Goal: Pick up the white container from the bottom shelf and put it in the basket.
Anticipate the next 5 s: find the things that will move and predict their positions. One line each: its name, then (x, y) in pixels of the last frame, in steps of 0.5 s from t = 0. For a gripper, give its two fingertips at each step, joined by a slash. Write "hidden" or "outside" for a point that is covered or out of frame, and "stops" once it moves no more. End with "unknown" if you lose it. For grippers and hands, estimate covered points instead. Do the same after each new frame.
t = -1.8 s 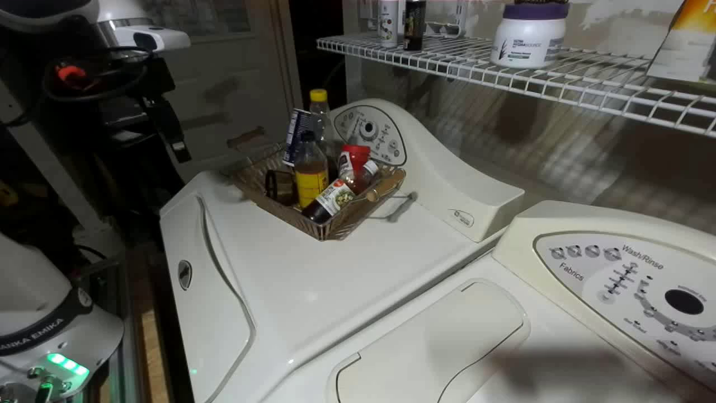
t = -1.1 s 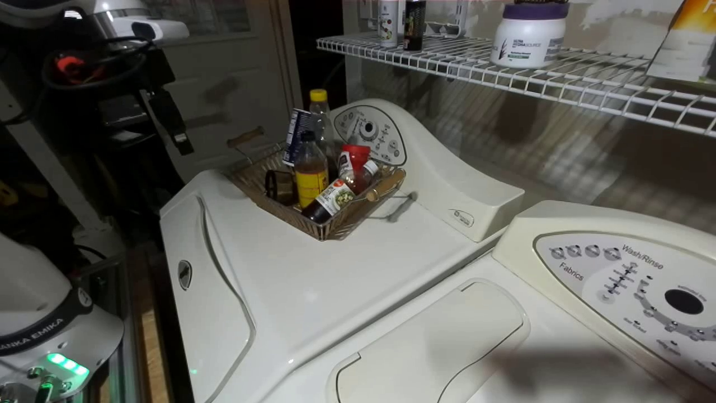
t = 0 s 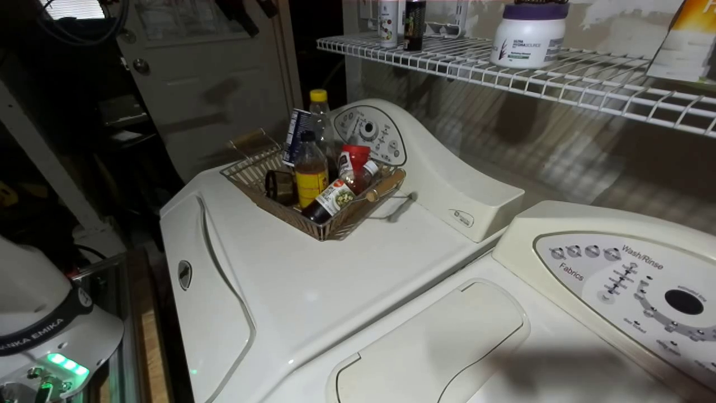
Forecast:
gripper: (274, 13)/(258, 32) (293, 6)/(275, 24) outside/(281, 6) outside outside outside outside outside/(364, 2) outside/(370, 6) outside/(376, 6) (395, 7)/(384, 10)

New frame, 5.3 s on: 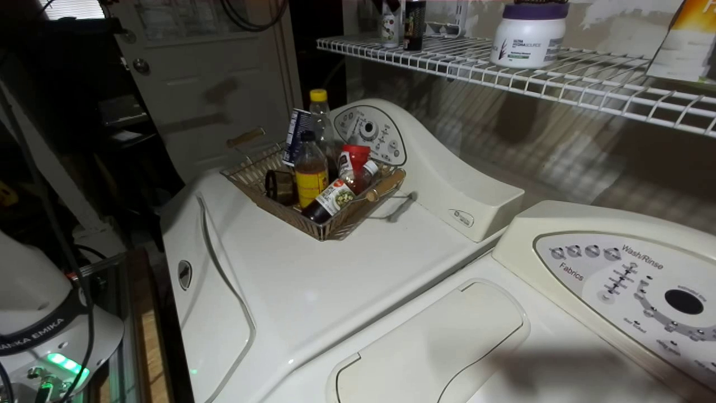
small white bottle: (390, 20) (374, 11) (358, 2) (327, 19) (302, 61) (282, 100) (276, 124) (282, 137) (286, 143) (290, 148) (295, 152)
gripper: (395, 7)/(385, 10) outside outside (331, 1)/(320, 6) (307, 47)/(297, 48) (286, 92)/(277, 90) (278, 120)/(269, 116) (286, 131)/(279, 125) (290, 137)/(284, 130) (290, 143)/(285, 133) (291, 140)/(285, 125)

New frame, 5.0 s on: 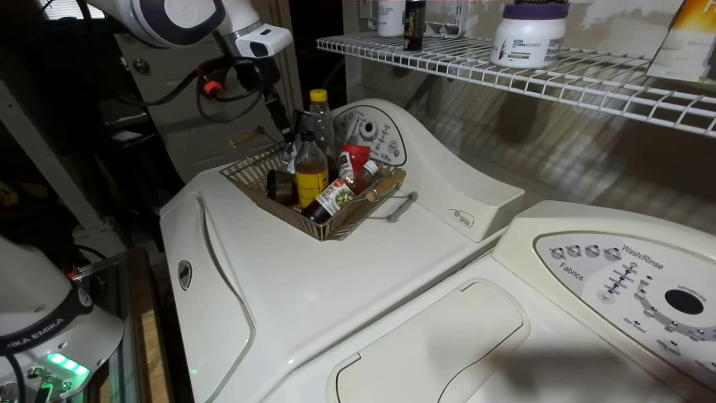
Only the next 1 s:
gripper: (291, 140)/(285, 125) (289, 113)/(278, 105) (263, 76)/(248, 76)

